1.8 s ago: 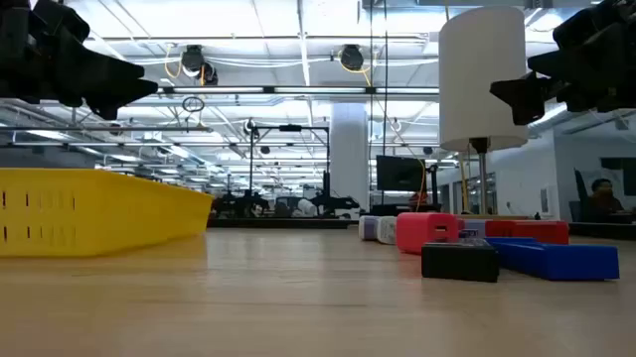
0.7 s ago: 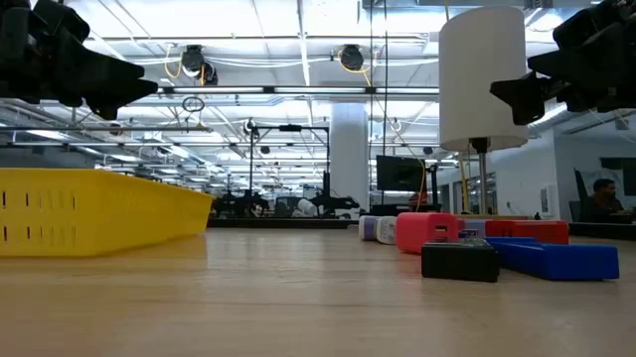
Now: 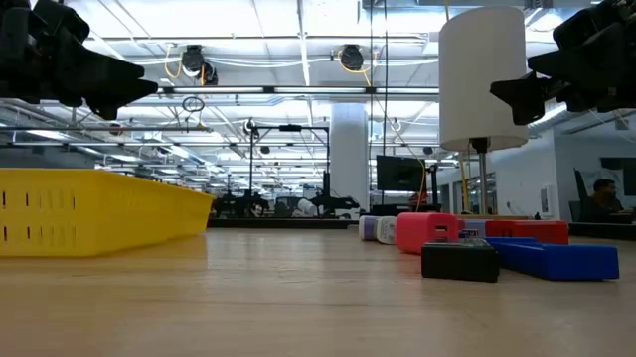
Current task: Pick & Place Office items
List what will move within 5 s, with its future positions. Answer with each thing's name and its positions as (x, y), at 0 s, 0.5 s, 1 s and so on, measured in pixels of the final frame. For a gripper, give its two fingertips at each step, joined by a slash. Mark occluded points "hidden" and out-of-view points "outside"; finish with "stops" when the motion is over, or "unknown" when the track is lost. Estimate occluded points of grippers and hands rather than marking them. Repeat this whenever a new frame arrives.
robot's right gripper: (529, 93)/(495, 113) (529, 93)/(495, 113) (529, 93)/(495, 113) (529, 93)/(495, 113) (529, 92)/(495, 113) (526, 76)/(494, 107) (524, 65)/(496, 107) (585, 20)/(525, 68) (560, 148)/(514, 161) (538, 210)/(502, 204) (543, 243)/(506, 233)

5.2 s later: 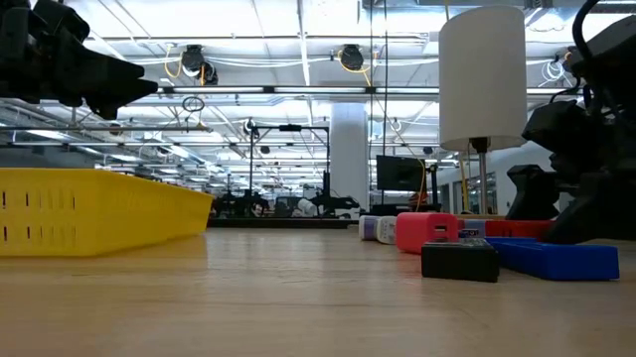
red multi-port power adapter: (527, 233) (529, 233) (531, 228) (528, 201) (524, 181) (521, 159) (519, 138) (507, 105) (481, 82) (422, 57) (364, 61)
robot's left gripper: (158, 89)/(144, 75) (158, 89)/(144, 75) (158, 89)/(144, 75) (158, 89)/(144, 75) (158, 89)/(144, 75) (158, 89)/(144, 75) (158, 89)/(144, 75) (158, 83)/(144, 68) (159, 67)/(147, 39) (181, 98)/(177, 68) (240, 81)/(242, 40)
robot's right gripper: (542, 242)/(507, 234) (546, 243)/(517, 237) (545, 232)/(515, 229) (540, 202)/(510, 205) (533, 182)/(502, 188) (528, 154)/(496, 165) (524, 130)/(491, 146) (512, 93)/(480, 113) (490, 76)/(463, 92) (418, 51)/(401, 63) (354, 74)/(354, 65)

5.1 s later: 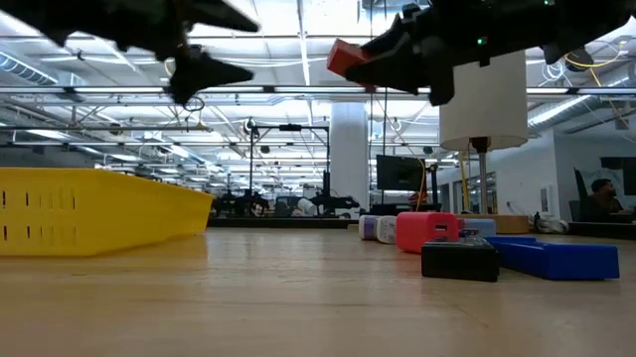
red multi-port power adapter: (353, 63) (359, 48) (358, 48) (357, 48) (349, 47) (312, 43) (276, 39) (236, 57) (202, 105) (180, 136) (163, 158)
robot's left gripper: (258, 74)/(264, 28) (334, 65)/(355, 24) (348, 62)/(371, 21) (349, 64)/(367, 31) (356, 55)/(366, 34) (356, 54)/(365, 37) (304, 34)/(311, 20) (238, 64)/(244, 51) (206, 107)/(213, 95) (181, 142)/(190, 133) (167, 159)/(176, 151)
robot's right gripper: (350, 77)/(351, 65) (352, 64)/(355, 45) (352, 63)/(355, 44) (352, 63)/(355, 44) (353, 63)/(355, 44) (351, 57)/(357, 43) (380, 28)/(384, 32) (411, 23)/(414, 31) stops

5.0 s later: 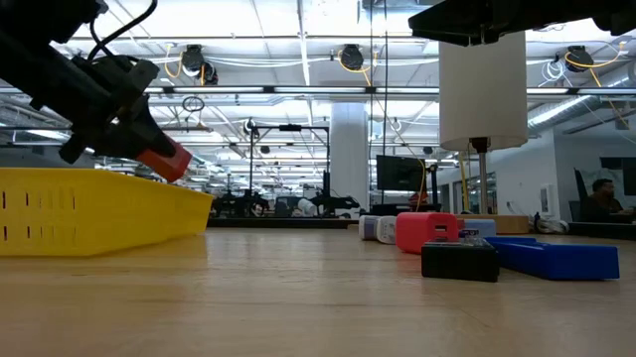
red multi-port power adapter: (163, 158) (157, 164) (148, 189) hidden hidden hidden hidden hidden hidden hidden hidden
robot's left gripper: (167, 159)/(176, 151) (162, 167)/(171, 163) (157, 177)/(170, 172) (159, 174)/(173, 167) (207, 93)/(213, 73) (238, 96)/(245, 60) (257, 83)/(259, 48) (258, 86)/(259, 51) stops
robot's right gripper: (411, 25)/(414, 33) (411, 25)/(414, 33) (411, 25)/(414, 33) (411, 25)/(414, 33) (421, 76)/(419, 79) (447, 175)/(442, 174) (472, 230)/(455, 225) (483, 237)/(466, 233) (478, 236)/(465, 231) (469, 232)/(460, 228) (480, 240)/(469, 236)

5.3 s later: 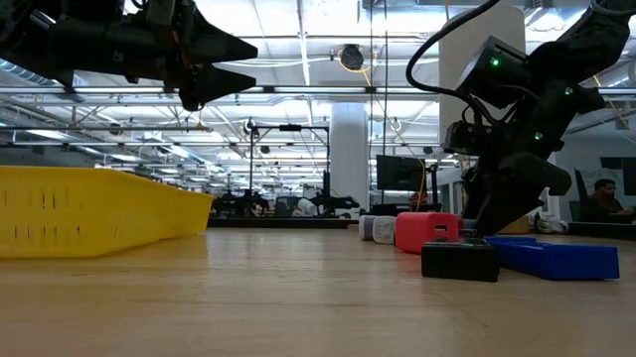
light blue wall charger: (475, 230) (475, 230) (475, 230) (474, 230) (473, 230) (474, 230) (474, 230) (459, 210) (445, 190) (431, 167) (421, 128)
robot's left gripper: (258, 81)/(259, 53) (258, 82)/(259, 53) (258, 81)/(259, 54) (258, 81)/(259, 55) (258, 81)/(259, 55) (258, 81)/(259, 55) (258, 81)/(259, 55) (258, 81)/(259, 55) (258, 81)/(259, 55) (257, 84)/(259, 55) (282, 108)/(294, 72)
robot's right gripper: (483, 242)/(472, 237) (491, 246)/(479, 241) (499, 243)/(487, 238) (485, 230)/(476, 228) (474, 226)/(466, 225) (485, 237)/(475, 234) (478, 233)/(469, 231) (477, 232)/(469, 230) (474, 222)/(465, 220) (439, 156)/(428, 159) (424, 130)/(416, 127)

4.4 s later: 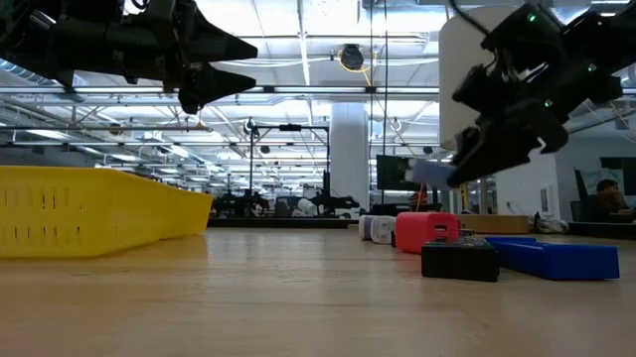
light blue wall charger: (433, 175) (423, 136) (412, 97) (401, 98) (379, 91) (379, 91) (379, 90) (378, 91) (347, 86) (278, 96) (196, 135)
robot's left gripper: (258, 82)/(259, 54) (268, 114)/(280, 81) (328, 108)/(349, 71) (370, 110)/(393, 69) (374, 99)/(396, 55) (374, 100)/(394, 63) (376, 97)/(389, 73) (375, 98)/(386, 80) (362, 83)/(370, 71) (265, 95)/(271, 85) (192, 147)/(198, 136)
robot's right gripper: (447, 174)/(438, 176) (425, 126)/(415, 126) (421, 113)/(420, 101) (410, 117)/(409, 103) (387, 114)/(388, 99) (387, 111)/(390, 91) (388, 111)/(391, 90) (388, 111)/(391, 90) (386, 108)/(393, 91) (412, 74)/(417, 74) (441, 65)/(445, 71)

